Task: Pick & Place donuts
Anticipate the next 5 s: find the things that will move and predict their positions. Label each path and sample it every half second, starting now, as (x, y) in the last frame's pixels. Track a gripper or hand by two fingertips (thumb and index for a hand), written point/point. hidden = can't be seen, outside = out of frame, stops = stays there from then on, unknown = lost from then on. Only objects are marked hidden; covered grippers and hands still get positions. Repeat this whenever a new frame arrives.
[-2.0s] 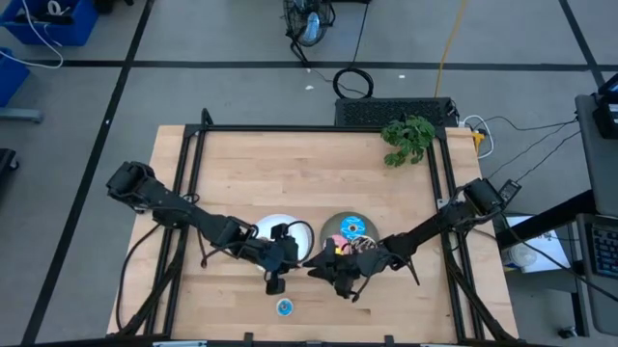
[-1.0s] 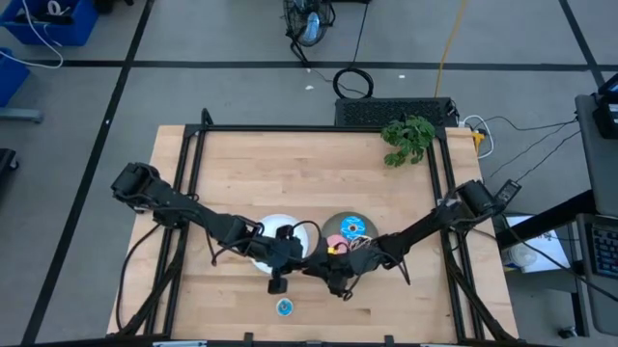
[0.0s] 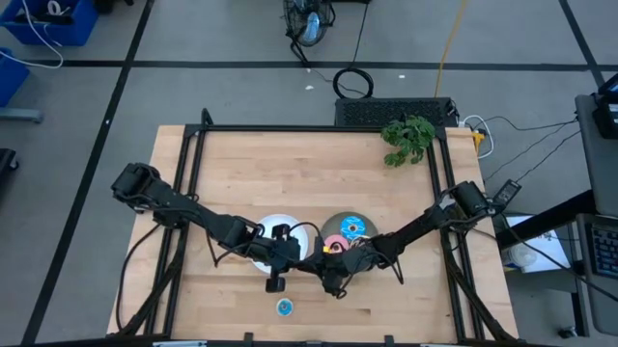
passerby's hand: outside outside outside outside outside (37, 107)/(34, 117) (121, 104)/(115, 111) (210, 39)/(204, 45) outside outside outside
robot's left gripper: (302, 264)/(302, 266) (307, 258)/(305, 276) (288, 250)/(288, 273) (275, 247)/(277, 268) (272, 253)/(273, 273) (269, 259)/(269, 278) (267, 265)/(266, 280) (267, 265)/(266, 280) (267, 266)/(266, 280) (271, 256)/(271, 270) (280, 263)/(280, 264)
robot's right gripper: (294, 260)/(294, 260) (295, 257)/(295, 257) (298, 253)/(298, 253) (308, 254)/(308, 254) (302, 242)/(302, 242) (288, 240)/(288, 240) (292, 233)/(292, 233) (291, 235)/(291, 235) (289, 237)/(291, 231) (298, 227)/(296, 215) (339, 227)/(339, 226)

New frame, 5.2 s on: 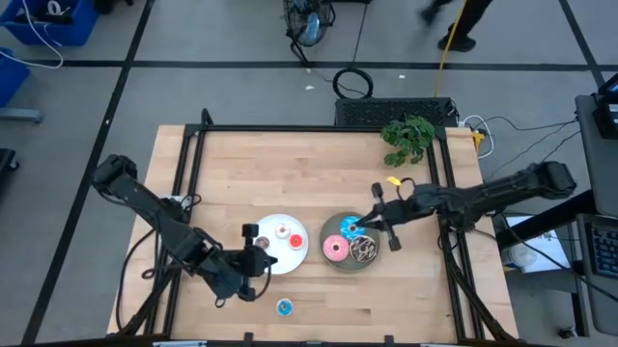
blue frosted cupcake: (284, 307) (284, 307) (284, 307) (284, 307) (284, 307) (284, 307) (284, 307) (284, 307) (283, 305) (280, 291) hidden
robot's left gripper: (280, 261)/(280, 261) (282, 248)/(282, 248) (282, 255)/(282, 255) (292, 289)/(292, 289) (287, 313)/(283, 328) (285, 311)/(279, 328) (287, 311)/(282, 324) (287, 309)/(283, 321) (284, 308)/(281, 318) (282, 305)/(282, 307) (283, 271)/(283, 273)
robot's right gripper: (353, 224)/(353, 224) (371, 215)/(371, 215) stops

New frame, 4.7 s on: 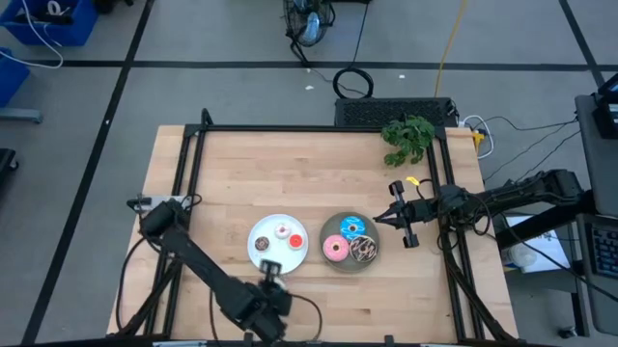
blue frosted cupcake: (278, 285) hidden hidden hidden hidden hidden hidden hidden hidden (282, 260) (282, 260)
robot's left gripper: (278, 290)/(278, 291) (279, 265)/(279, 266) (279, 262)/(279, 263) (280, 261)/(280, 262) (278, 260)/(277, 268) (279, 257)/(278, 268) (277, 255)/(275, 263) (277, 255)/(276, 266) (275, 250)/(272, 270) (261, 224)/(261, 233) (243, 198)/(243, 198)
robot's right gripper: (374, 218)/(374, 218) (374, 218)/(374, 218) (374, 218)/(374, 218) (374, 218)/(374, 218) (374, 218)/(374, 218) (374, 219)/(374, 219) (374, 219)/(374, 219) (374, 219)/(374, 219) (374, 219)/(374, 219) (374, 219)/(374, 219) (373, 205)/(373, 205)

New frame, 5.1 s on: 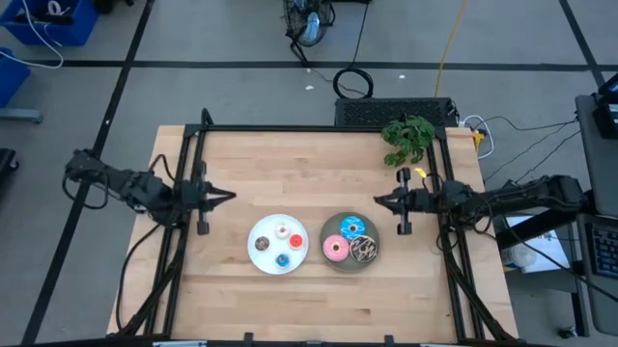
robot's left gripper: (240, 195)/(240, 195) (226, 188)/(226, 188) (236, 188)/(236, 188) (241, 186)/(242, 187) stops

